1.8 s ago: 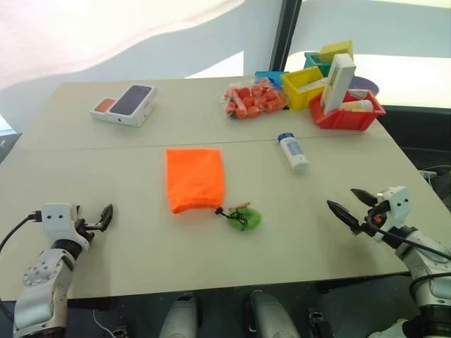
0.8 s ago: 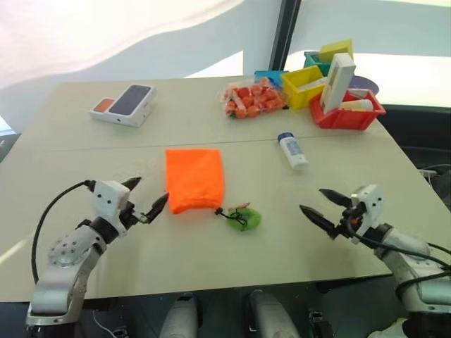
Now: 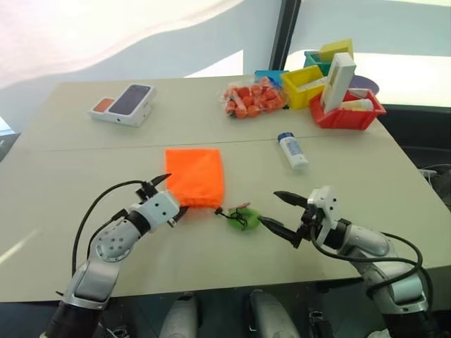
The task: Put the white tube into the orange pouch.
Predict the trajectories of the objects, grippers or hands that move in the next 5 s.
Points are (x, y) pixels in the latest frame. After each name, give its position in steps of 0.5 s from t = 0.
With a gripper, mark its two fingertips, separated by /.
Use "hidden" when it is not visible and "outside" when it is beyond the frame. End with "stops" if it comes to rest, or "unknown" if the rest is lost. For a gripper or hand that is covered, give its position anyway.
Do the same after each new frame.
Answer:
white tube with blue cap: (293, 151) (293, 151) (287, 154) (281, 157) (265, 180) (230, 213) (217, 196) (207, 186) (198, 183) (191, 185) (186, 187)
orange drawstring pouch: (195, 179) (194, 177) (194, 177) (195, 177) (195, 177) (195, 176) (194, 175) (191, 177) (190, 181) (184, 182) (181, 182)
green plush charm: (245, 218) (245, 218) (245, 218) (245, 218) (245, 218) (245, 218) (241, 216) (235, 211) (231, 207) (229, 204) hidden
left gripper: (172, 173)/(189, 206) (185, 184)/(183, 196) (186, 185)/(184, 196) (188, 186)/(185, 195) (190, 186)/(188, 195) (193, 185)/(194, 193) (200, 187)/(203, 192) (207, 190)/(210, 192) (202, 190)/(205, 193) (182, 190)/(185, 192) (172, 192)/(175, 194)
right gripper: (257, 218)/(273, 192) (267, 191)/(288, 174) (270, 184)/(289, 171) (274, 178)/(291, 167) (268, 194)/(281, 183) (236, 227)/(246, 211) (222, 210)/(233, 196) (210, 200)/(220, 186) (200, 202)/(210, 184) (211, 210)/(216, 200) (202, 202)/(204, 199)

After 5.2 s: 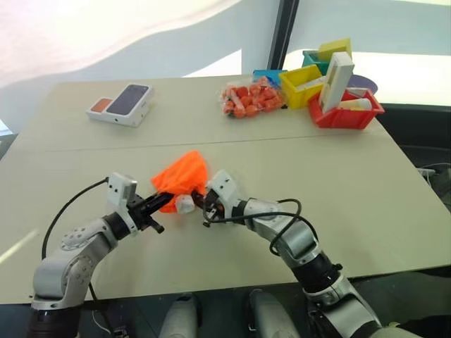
orange drawstring pouch: (180, 182) (181, 182) (180, 183) (172, 187) (168, 190) (174, 189) (180, 187) (185, 185) stops
green plush charm: hidden hidden (229, 204) (226, 205) (223, 206) (239, 199) (259, 190) (274, 187) (272, 184) stops
left gripper: (171, 193)/(174, 195) (172, 193)/(175, 196) (170, 195)/(173, 197) (153, 201)/(156, 203) (139, 204)/(142, 206) (150, 192)/(158, 203) (157, 183)/(167, 195) (172, 177)/(182, 192) (216, 184)/(219, 204) (222, 192)/(223, 211) (223, 197)/(223, 216)
right gripper: (191, 195)/(193, 192) (185, 206)/(187, 203) (185, 212)/(188, 207) (204, 216)/(210, 202) (219, 223)/(228, 202) (233, 215)/(242, 199) (254, 202)/(262, 192) (270, 197)/(277, 190) (268, 194)/(275, 188) (266, 193)/(274, 187) (270, 192)/(277, 185)

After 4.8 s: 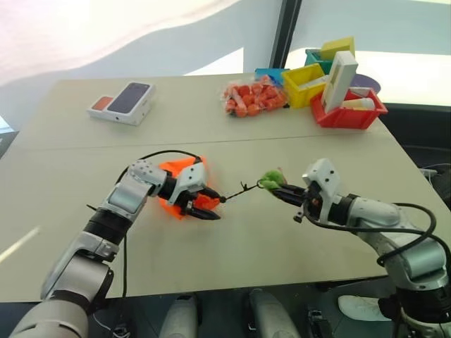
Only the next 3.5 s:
green plush charm: (273, 181) (273, 182) (273, 183) (272, 183) (272, 183) (283, 181) (275, 194) (275, 194)
left gripper: (221, 197)/(221, 218) (225, 196)/(226, 213) (227, 198)/(227, 213) (227, 199)/(227, 214) (225, 202)/(226, 209) (209, 203)/(210, 209) (198, 178)/(204, 205) (112, 170)/(138, 178)
right gripper: (270, 191)/(277, 184) (270, 193)/(276, 186) (270, 194)/(276, 187) (269, 194)/(276, 187) (269, 194)/(276, 187) (281, 187)/(287, 181) (271, 199)/(283, 180) (284, 194)/(305, 179)

